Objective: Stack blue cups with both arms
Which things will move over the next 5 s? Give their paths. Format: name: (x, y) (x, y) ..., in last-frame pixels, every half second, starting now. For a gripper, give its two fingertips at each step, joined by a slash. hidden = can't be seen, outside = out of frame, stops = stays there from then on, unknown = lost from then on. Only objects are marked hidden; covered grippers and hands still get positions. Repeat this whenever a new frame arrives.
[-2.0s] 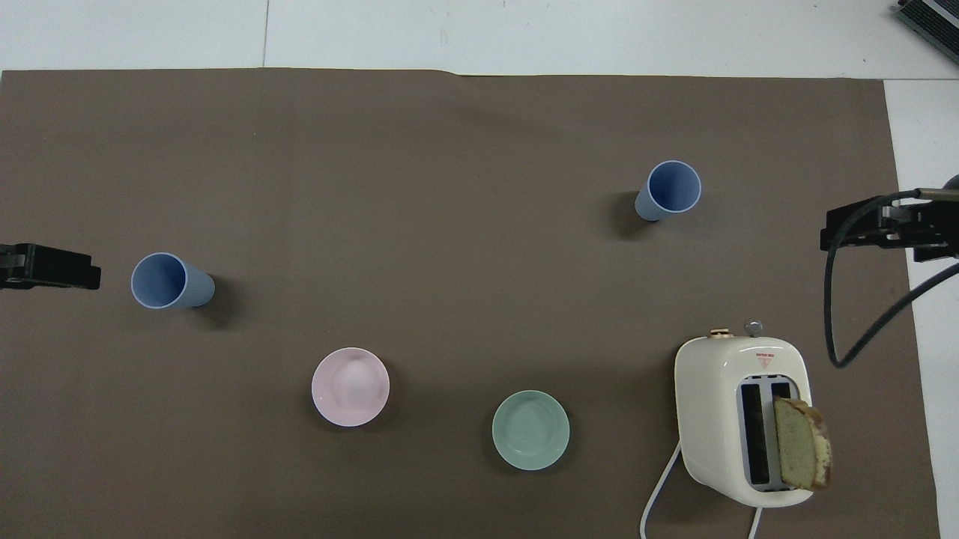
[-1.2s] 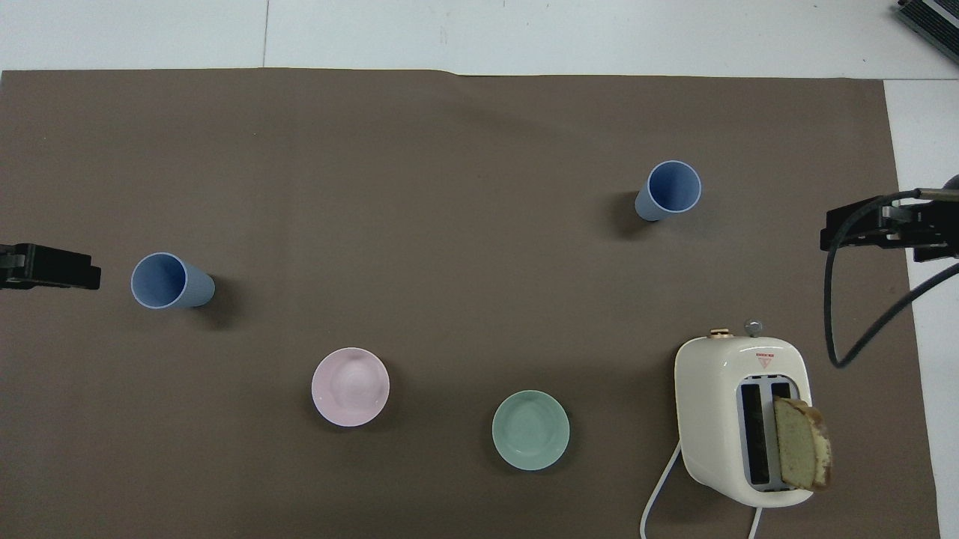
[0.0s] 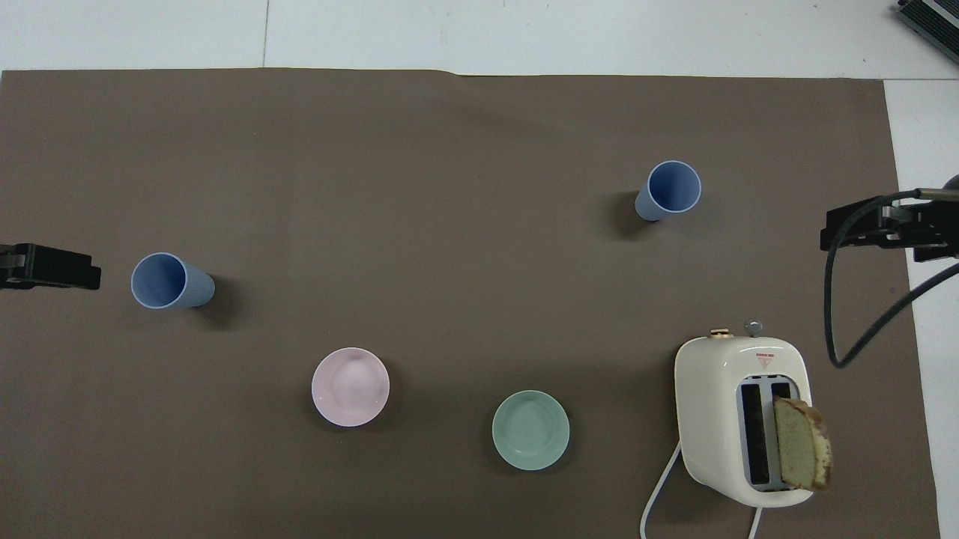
blue cup: (171, 281) (171, 281) (171, 281) (171, 281) (171, 281) (171, 281) (171, 281) (171, 281) (171, 281) (172, 276) (185, 240)
robot's left gripper: (89, 277)/outside (90, 278)/outside (91, 278)/outside (101, 280)/(11, 282) (119, 276)/(38, 280) (100, 270)/(29, 285) (141, 272)/(81, 296) (155, 284)/(98, 308) (158, 293)/(126, 307) (148, 280)/(145, 282) (154, 248)/(152, 249)

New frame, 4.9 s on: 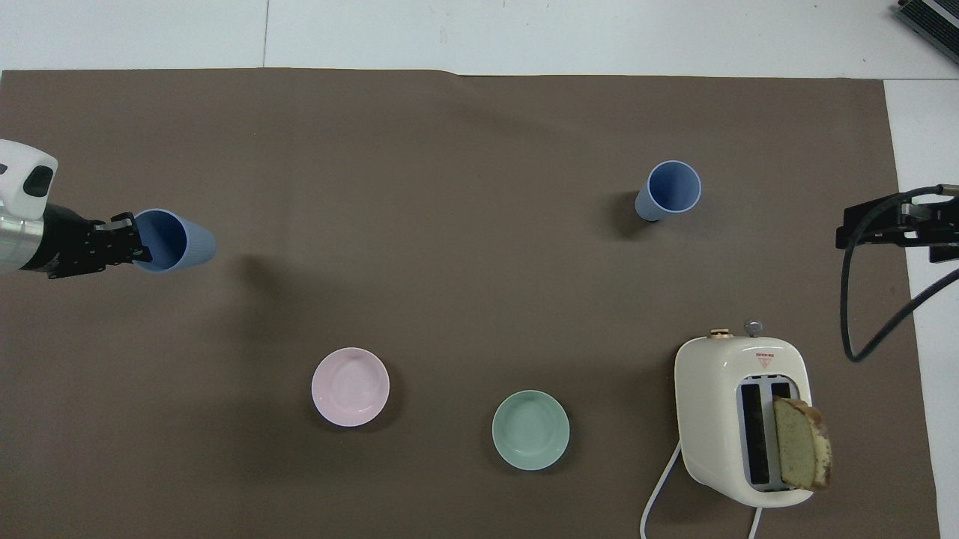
blue cup: (171, 241) (281, 237) (343, 241) (442, 260) (458, 264) (459, 265) (457, 262) stops
robot's left gripper: (145, 252)/(142, 254) (266, 251)/(263, 252) (362, 259)/(359, 261) (424, 269)/(421, 271) (436, 273)/(434, 274) (438, 274)/(435, 275) (439, 274)/(433, 276) (447, 269)/(422, 279) (423, 229)/(367, 255) (284, 224)/(216, 243) (168, 238)/(96, 245)
robot's right gripper: (931, 251)/(843, 239) (931, 251)/(843, 239) (931, 251)/(842, 239) (931, 251)/(842, 239) (933, 248)/(845, 236) (932, 246)/(844, 233) (906, 213)/(822, 202) (858, 158)/(785, 150) (779, 155)/(717, 150) (734, 167)/(679, 165) (705, 186)/(678, 185)

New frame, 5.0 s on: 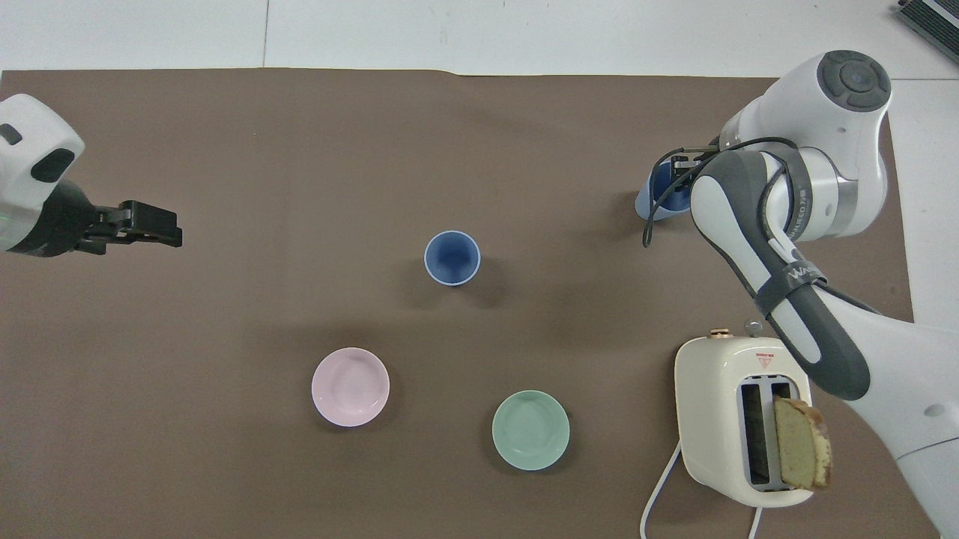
blue cup: (668, 190) (670, 184) (683, 186) (608, 218) (547, 243) (479, 249) (452, 243) (448, 242) (450, 249) stops
robot's left gripper: (167, 238)/(94, 245) (99, 265)/(11, 267) (78, 279)/outside stops
robot's right gripper: (705, 186)/(678, 185) (692, 184)/(689, 184) (708, 183)/(704, 183) (653, 210)/(649, 211) (562, 250)/(558, 250) (505, 253)/(501, 253) (481, 241)/(478, 241) (478, 239)/(475, 239) (480, 246)/(477, 246) (498, 241)/(457, 243) (582, 220)/(508, 217)

